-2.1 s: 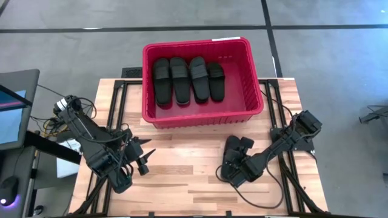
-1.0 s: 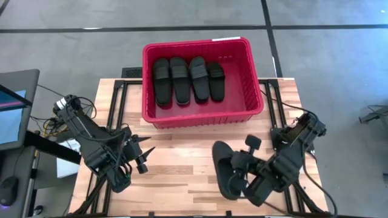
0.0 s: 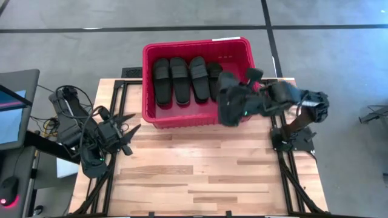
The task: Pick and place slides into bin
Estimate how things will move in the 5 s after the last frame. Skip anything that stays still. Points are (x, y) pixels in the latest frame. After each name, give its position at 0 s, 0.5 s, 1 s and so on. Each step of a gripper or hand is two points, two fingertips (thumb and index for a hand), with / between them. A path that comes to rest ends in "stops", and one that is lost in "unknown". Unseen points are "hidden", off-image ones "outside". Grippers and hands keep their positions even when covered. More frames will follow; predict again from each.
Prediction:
black slide sandal: (229, 99) (239, 81) (233, 73) (225, 68) (224, 64) (223, 60) (222, 59) (221, 59) (219, 64) (222, 67) (228, 68)
robot's left gripper: (137, 115)/(142, 124) (134, 99)/(141, 106) (132, 89)/(141, 95) (126, 82)/(135, 87) (120, 78)/(129, 84) (116, 76)/(125, 81) stops
robot's right gripper: (231, 88)/(231, 88) (241, 67)/(241, 67) (230, 62)/(230, 62) (221, 64)/(221, 64) (224, 58)/(224, 58) (222, 56)/(222, 56) (222, 51)/(222, 51) (219, 52)/(219, 52) (218, 60)/(218, 60) (220, 64)/(220, 64) (225, 61)/(225, 61)

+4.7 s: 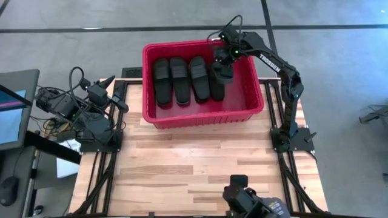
black slide sandal: (222, 66) (231, 69) (227, 74) (222, 74) (218, 74) stops
robot's left gripper: (116, 76)/(125, 81) (116, 76)/(125, 81) (116, 76)/(125, 81) (116, 76)/(125, 81) (117, 76)/(125, 81) (117, 76)/(125, 81) (117, 76)/(125, 81) (118, 77)/(126, 82) (121, 79)/(130, 84) stops
robot's right gripper: (221, 63)/(221, 63) (228, 64)/(228, 64) (227, 64)/(227, 64) (220, 63)/(220, 63) (216, 63)/(216, 63) (215, 68)/(215, 66) (216, 72)/(216, 67) (217, 74)/(218, 64) (218, 74)/(219, 64) (226, 64)/(231, 53) (240, 62)/(248, 52)

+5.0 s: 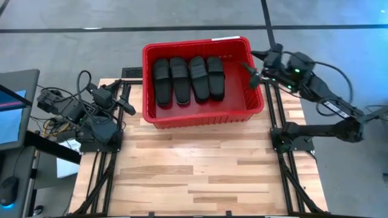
robot's left gripper: (123, 79)/(131, 84) (129, 82)/(137, 87) (154, 94)/(159, 103) (166, 85)/(169, 95) (165, 84)/(166, 93) (165, 88)/(165, 97) (153, 90)/(153, 100) (142, 99)/(141, 109) (140, 94)/(140, 104) (142, 95)/(142, 104) (153, 102)/(151, 111)
robot's right gripper: (240, 62)/(248, 52) (258, 69)/(264, 59) (255, 86)/(257, 73) (248, 97)/(249, 84) (251, 102)/(252, 89) (253, 98)/(255, 87) (253, 104)/(252, 92) stops

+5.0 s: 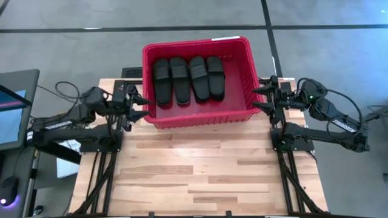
robot's left gripper: (153, 102)/(151, 111) (159, 101)/(159, 110) (158, 103)/(158, 111) (148, 110)/(147, 119) (152, 112)/(151, 120) (151, 120)/(148, 129) (151, 130)/(148, 139) stops
robot's right gripper: (250, 103)/(250, 91) (250, 103)/(250, 91) (251, 103)/(250, 91) (260, 104)/(261, 93) (259, 116)/(258, 105) (258, 125)/(255, 114) (264, 138)/(258, 127) stops

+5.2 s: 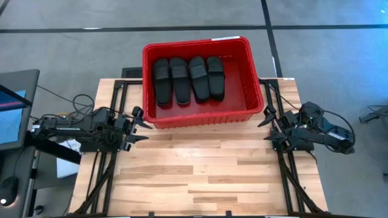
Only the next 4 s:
gloved human hand: outside outside outside (9, 205)/(5, 198) (15, 198)/(12, 191) (16, 195)/(13, 188) stops

